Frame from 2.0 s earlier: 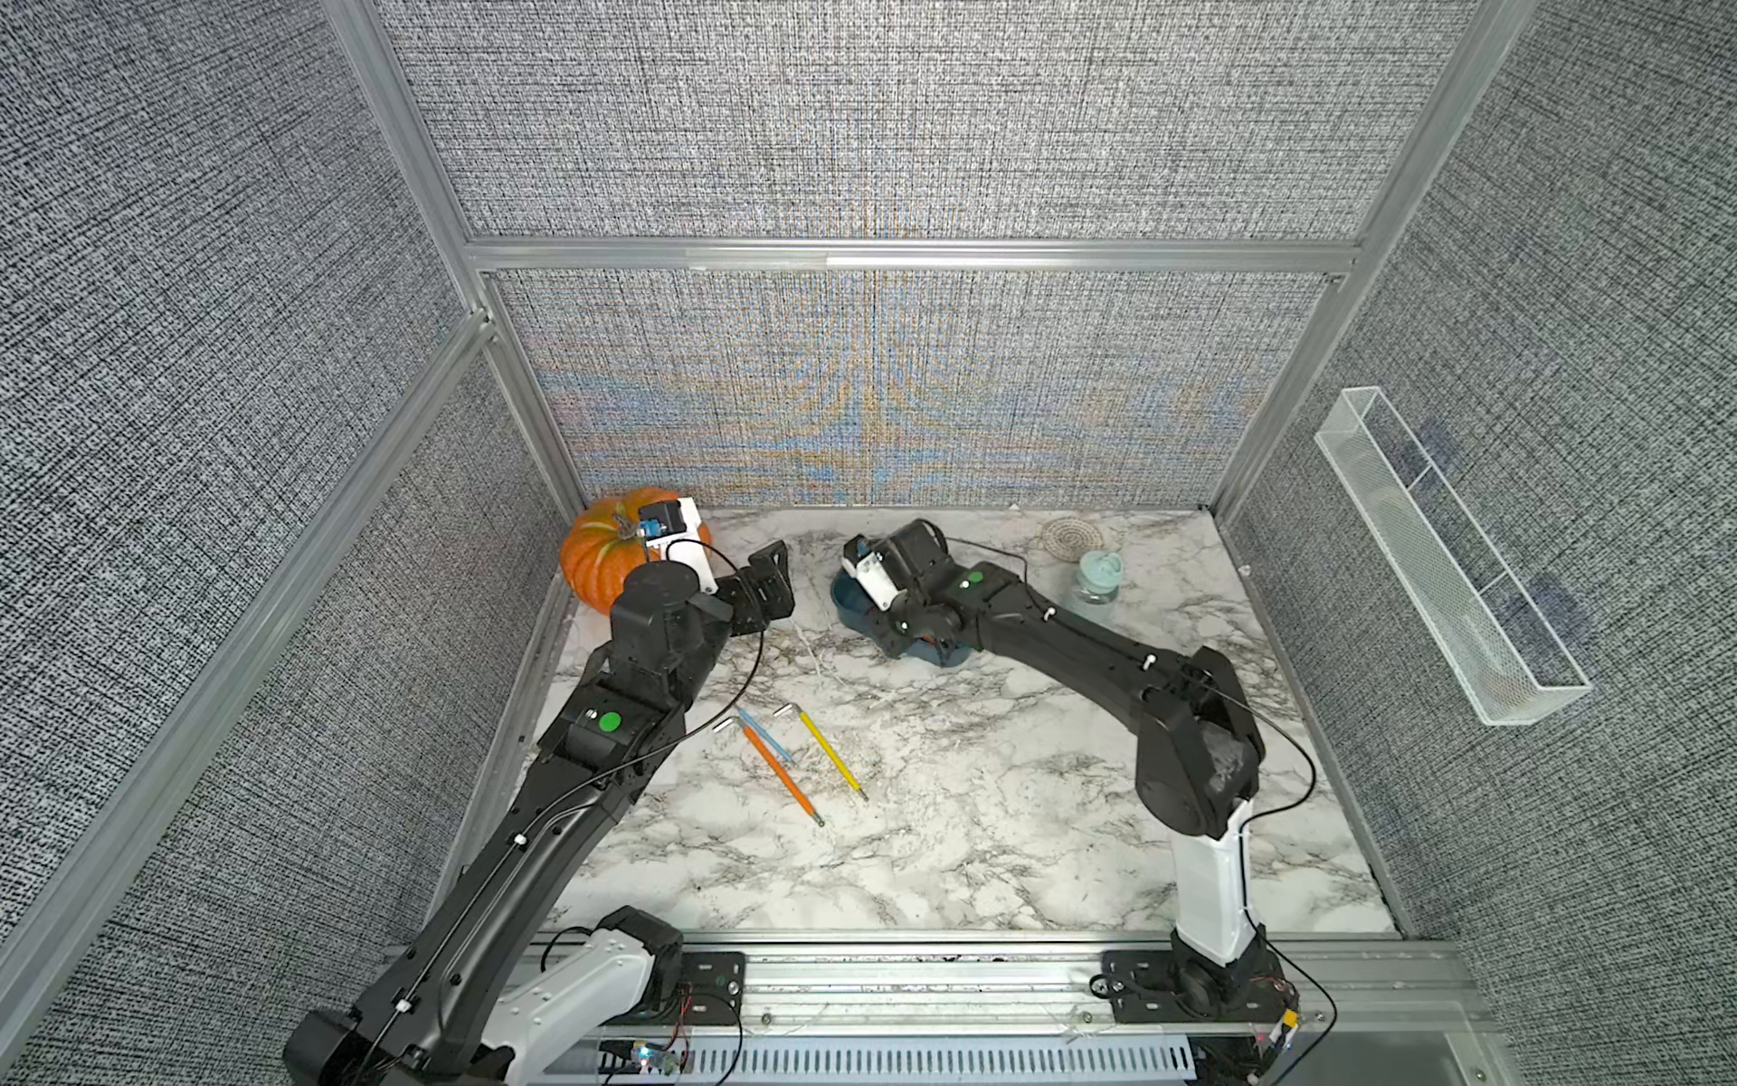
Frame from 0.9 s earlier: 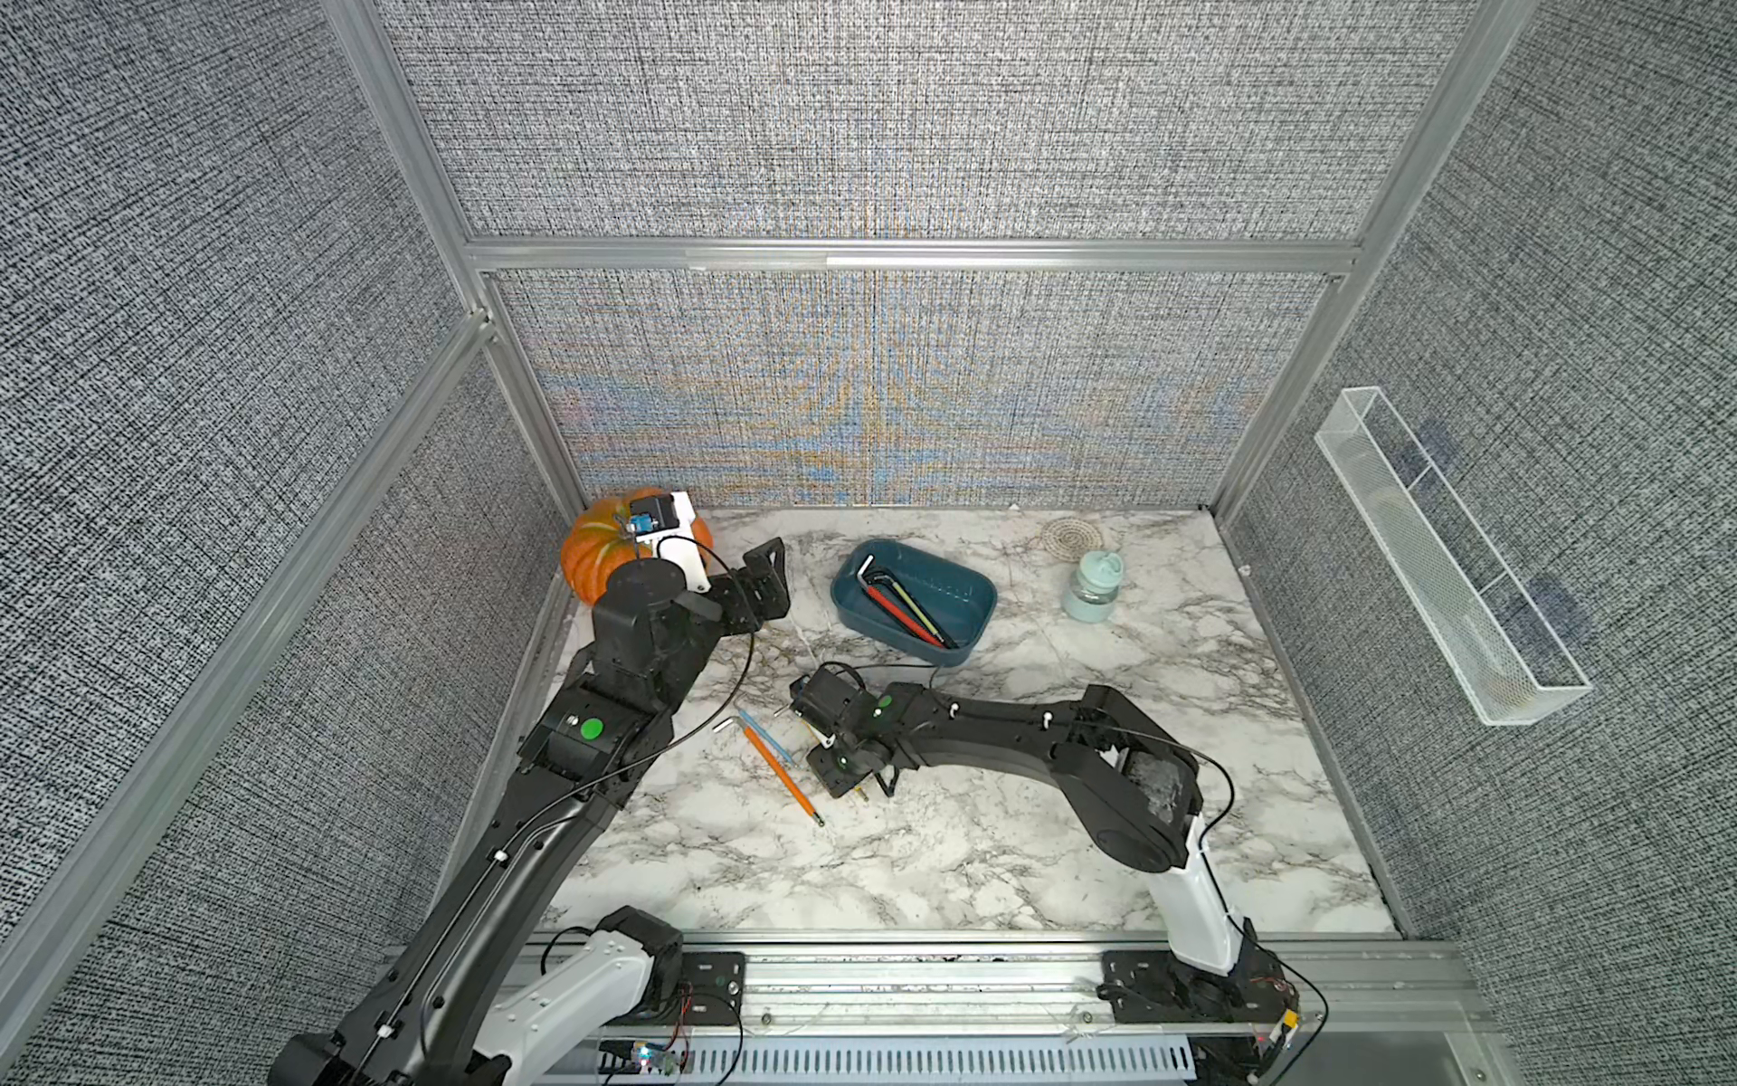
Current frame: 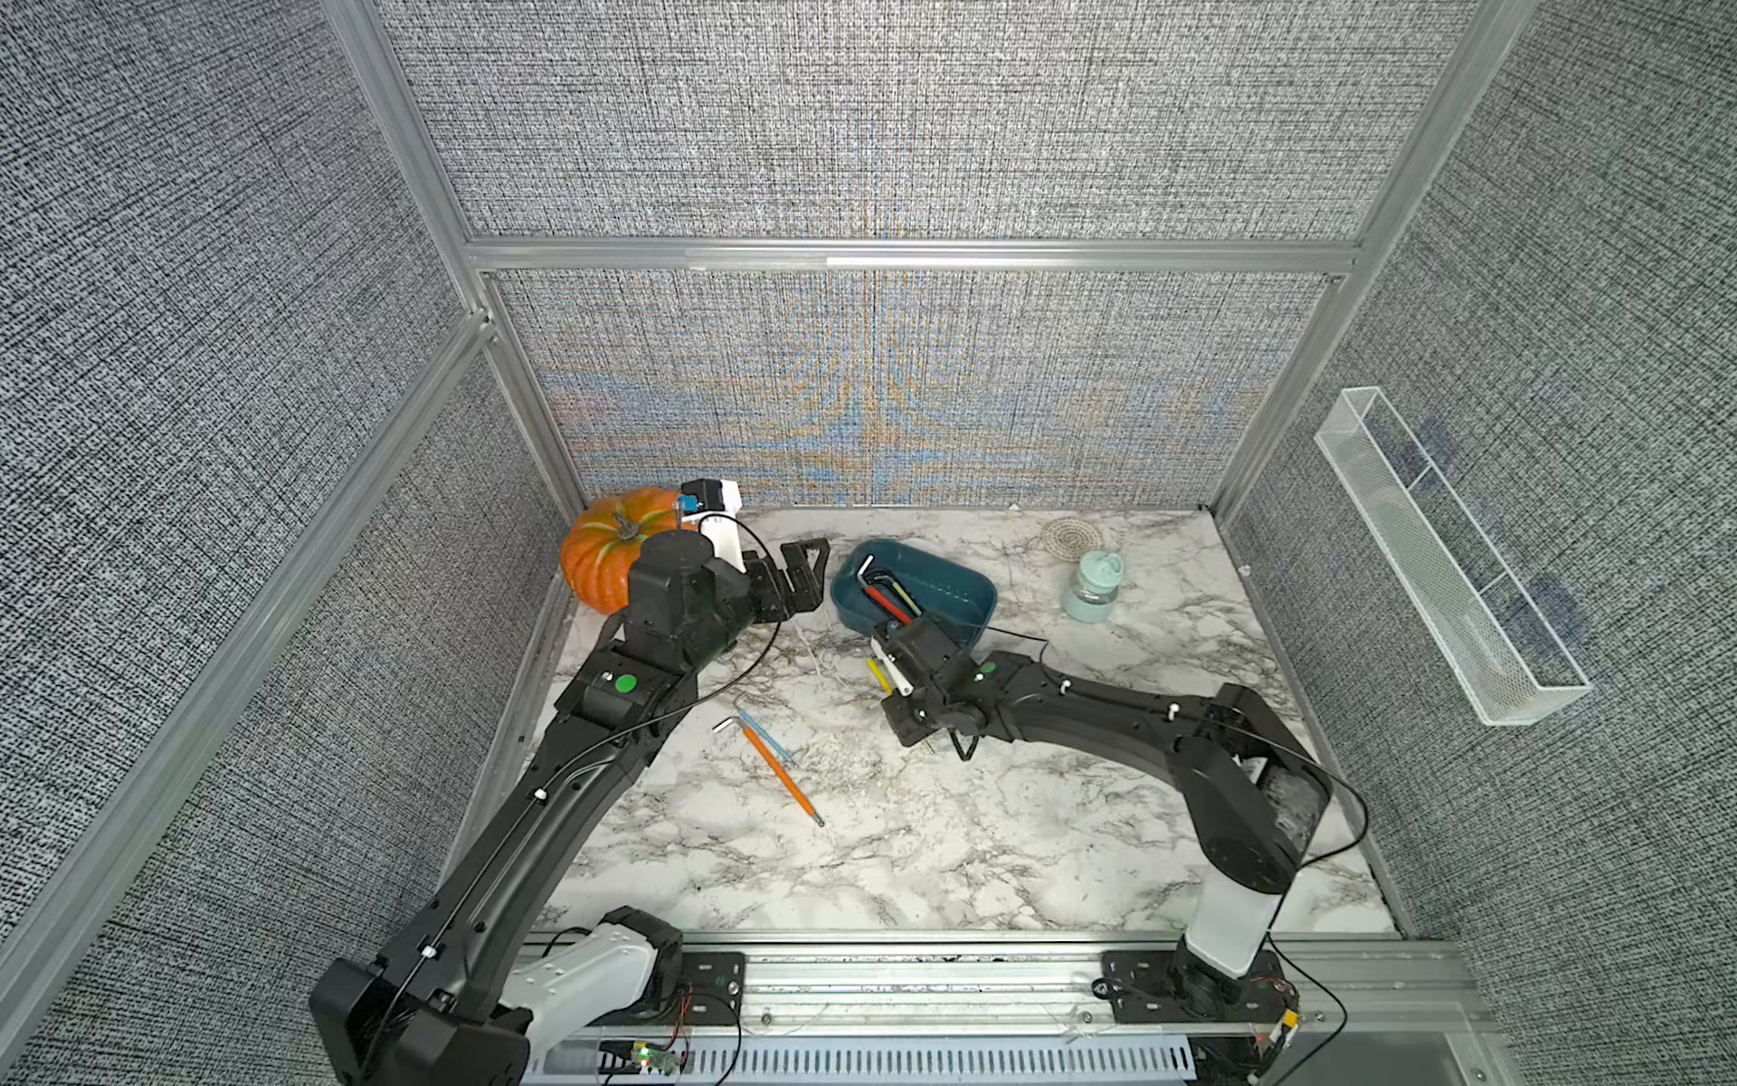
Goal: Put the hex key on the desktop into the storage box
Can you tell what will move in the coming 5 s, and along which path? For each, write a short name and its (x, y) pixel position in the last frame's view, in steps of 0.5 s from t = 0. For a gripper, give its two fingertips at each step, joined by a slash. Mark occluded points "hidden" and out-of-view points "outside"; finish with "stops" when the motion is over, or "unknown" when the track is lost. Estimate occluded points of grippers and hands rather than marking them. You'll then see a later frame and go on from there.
yellow hex key: (893, 690) (923, 584) (917, 586) (915, 600) stops
blue hex key: (765, 736) (765, 736) (765, 736) (765, 736) (765, 736) (765, 736) (765, 736) (765, 736) (765, 736) (772, 734) (820, 719)
robot's left gripper: (758, 555)/(825, 545) (813, 543)/(870, 528) (845, 536)/(899, 520) (855, 550)/(908, 535) (855, 553)/(908, 538) (762, 537)/(831, 527) (720, 601)/(790, 586) (726, 594)/(795, 578) stops
robot's right gripper: (897, 710)/(901, 707) (928, 602)/(932, 600) (921, 593)/(925, 591) (922, 613)/(925, 611) (917, 607)/(930, 598) (841, 657)/(856, 644) (794, 745)/(808, 729) (782, 768)/(796, 752) (782, 765)/(795, 750) (789, 752)/(791, 750) (853, 706)/(855, 704)

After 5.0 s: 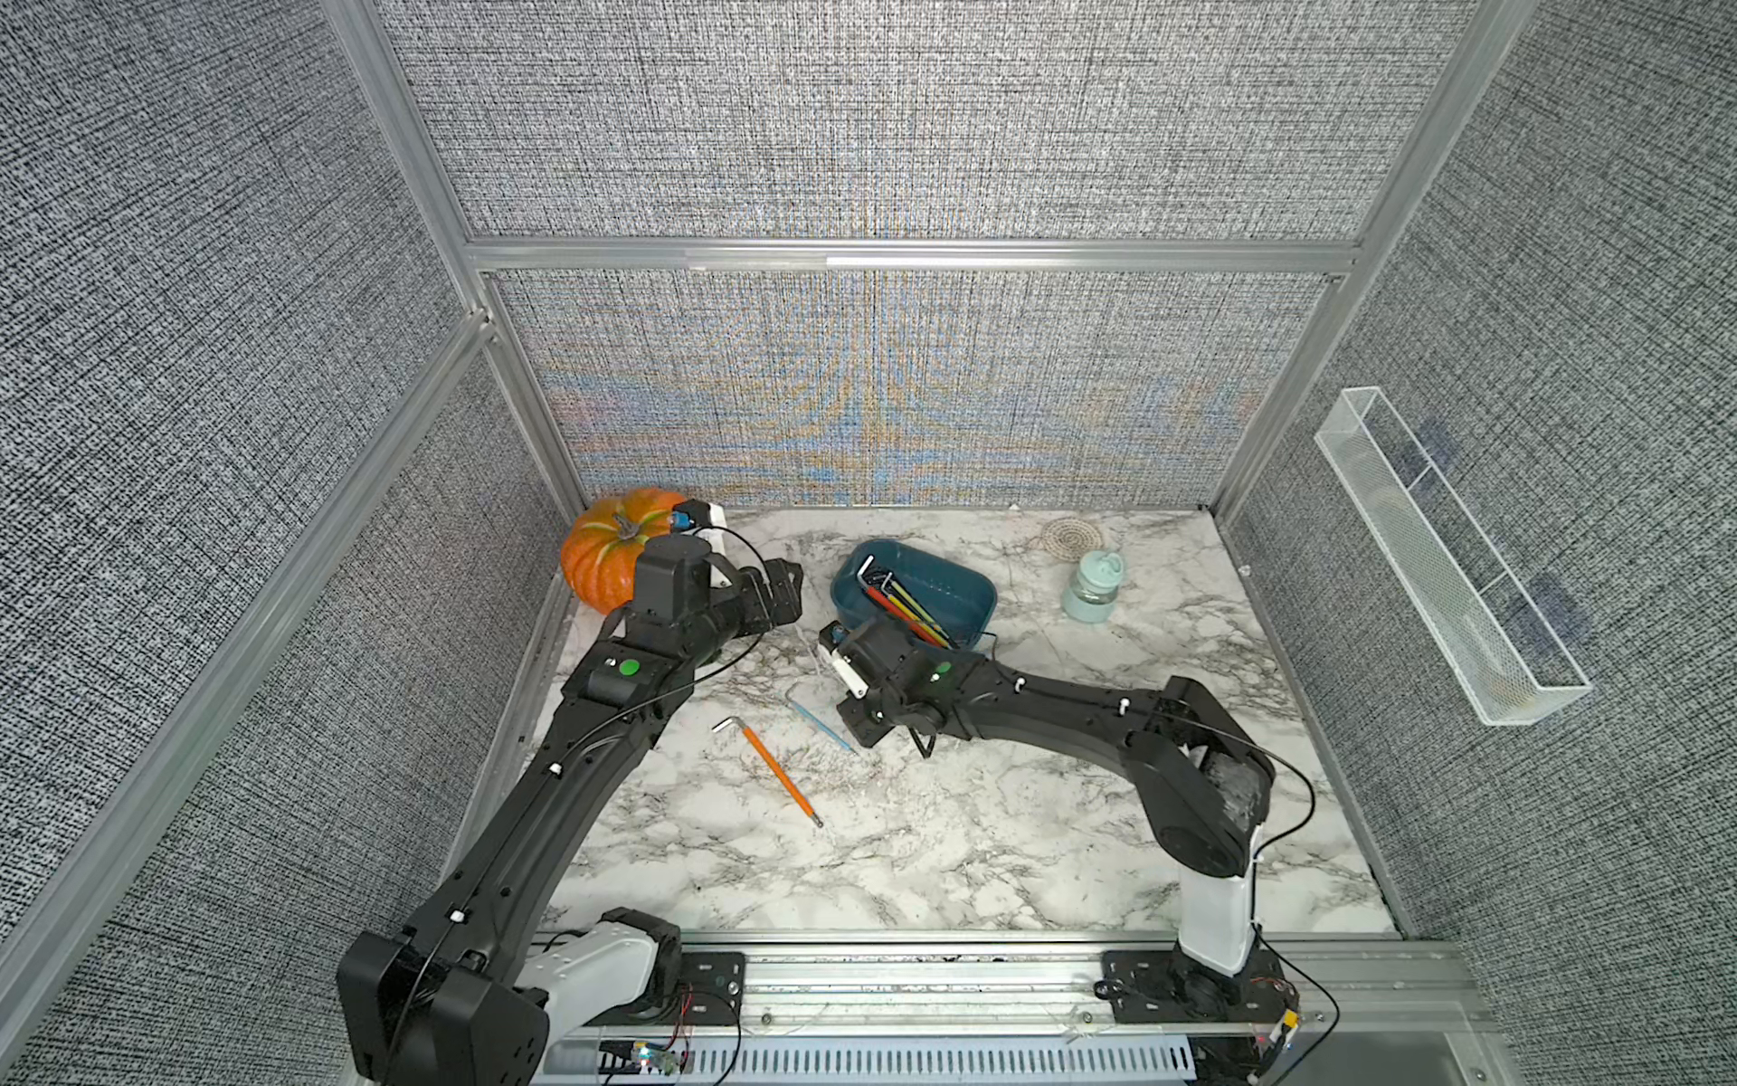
blue hex key: (820, 719) (820, 719) (820, 719) (820, 719) (828, 719) hidden hidden (911, 599) (915, 603) hidden (915, 603)
robot's left gripper: (732, 586)/(799, 570) (733, 584)/(799, 568) (737, 581)/(802, 564) (737, 582)/(803, 564) (736, 577)/(802, 559) (738, 573)/(802, 555) (779, 586)/(837, 568) (787, 582)/(843, 564) (783, 574)/(840, 556) (734, 570)/(800, 553) (708, 639)/(777, 621)
robot's right gripper: (853, 706)/(855, 704) (839, 718)/(855, 702) (810, 730)/(826, 716) (819, 732)/(820, 731) (839, 722)/(841, 720) (891, 626)/(894, 624) (906, 583)/(908, 581) (906, 609)/(908, 607) (896, 582)/(916, 567) (827, 689)/(848, 666) (763, 783)/(786, 757)

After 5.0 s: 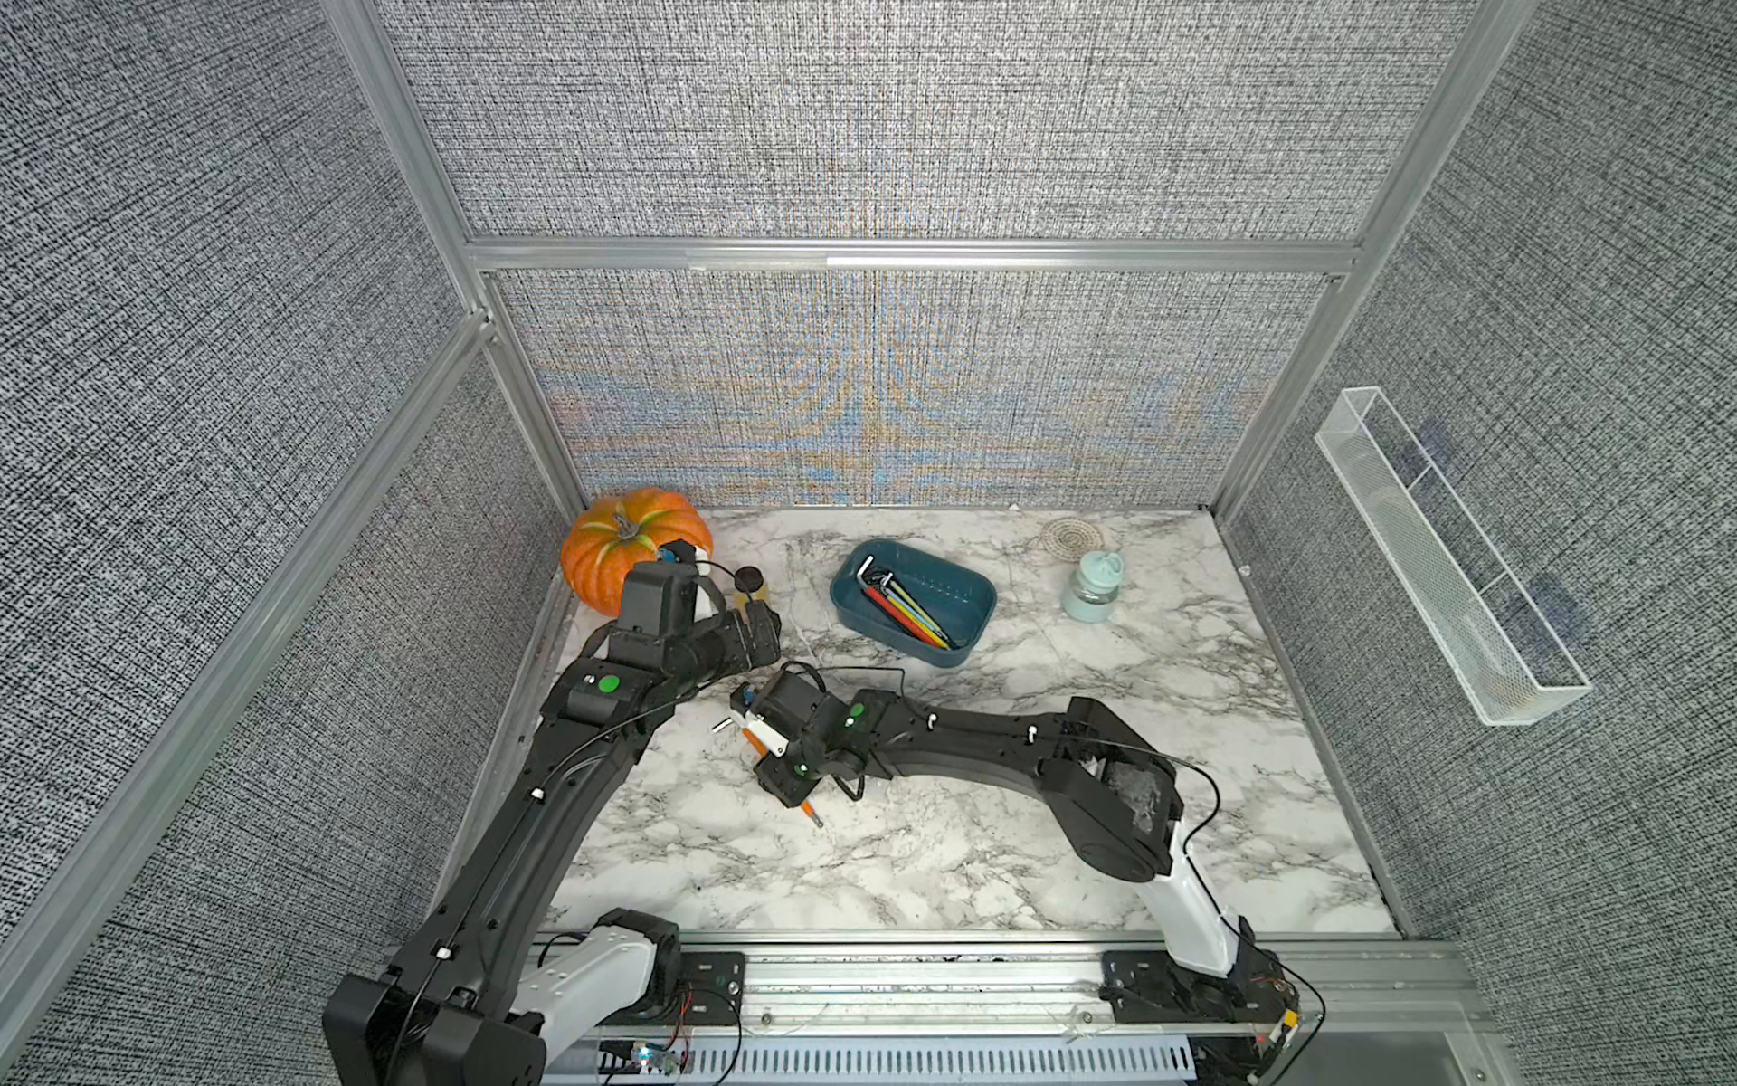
orange hex key: (776, 768) (776, 768) (822, 722) (879, 668) (923, 573) (912, 603) stops
robot's left gripper: (708, 639)/(777, 621) (707, 639)/(777, 622) (714, 629)/(783, 614) (754, 603)/(813, 588) (815, 569)/(865, 547) (835, 568)/(885, 545) (836, 585)/(888, 564) (792, 546)/(855, 532) (606, 630)/(687, 616) (607, 674)/(678, 658) (612, 657)/(684, 642)
robot's right gripper: (763, 783)/(786, 757) (779, 783)/(790, 772) (820, 769)/(824, 765) (889, 682)/(893, 679) (923, 581)/(928, 577) (921, 613)/(925, 609) (916, 618)/(934, 605) (919, 590)/(957, 568) (1008, 583)/(1077, 564) (1103, 599)/(1179, 604) (1113, 653)/(1184, 658)

